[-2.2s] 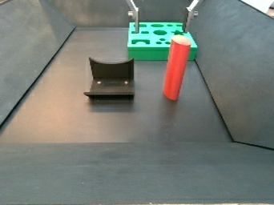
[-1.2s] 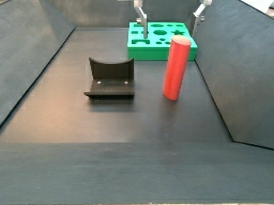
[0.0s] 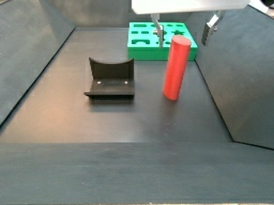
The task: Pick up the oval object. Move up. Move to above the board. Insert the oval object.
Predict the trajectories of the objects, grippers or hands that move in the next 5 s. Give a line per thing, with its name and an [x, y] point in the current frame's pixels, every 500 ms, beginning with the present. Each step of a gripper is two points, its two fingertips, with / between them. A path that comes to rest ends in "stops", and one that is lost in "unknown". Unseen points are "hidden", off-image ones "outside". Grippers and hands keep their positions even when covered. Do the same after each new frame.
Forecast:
red oval peg: [177, 67] [177, 67] [177, 67] [177, 65] [177, 62] [177, 60] [191, 46] [209, 31] [217, 15] [194, 5] hidden
gripper: [163, 47]/[201, 45] [161, 57]/[197, 56] [161, 61]/[196, 60] [168, 68]/[183, 68] [168, 66]/[183, 66] [167, 62]/[183, 62] [174, 46]/[191, 46] [204, 24]/[224, 24] outside outside outside

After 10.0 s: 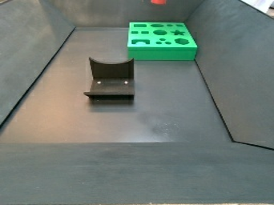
red oval peg: [158, 1] [159, 2] [159, 2] [160, 3] [160, 4] [161, 5] [160, 6] stops
gripper: outside outside outside outside outside outside outside/[160, 2] [159, 1]/[159, 4] stops

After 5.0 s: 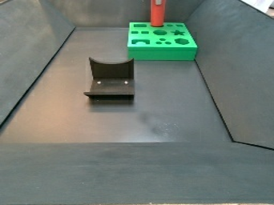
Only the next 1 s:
red oval peg: [158, 7] [159, 10] [158, 12]
gripper: [157, 1]/[158, 4] [158, 5]/[159, 7] [157, 8]/[158, 10]

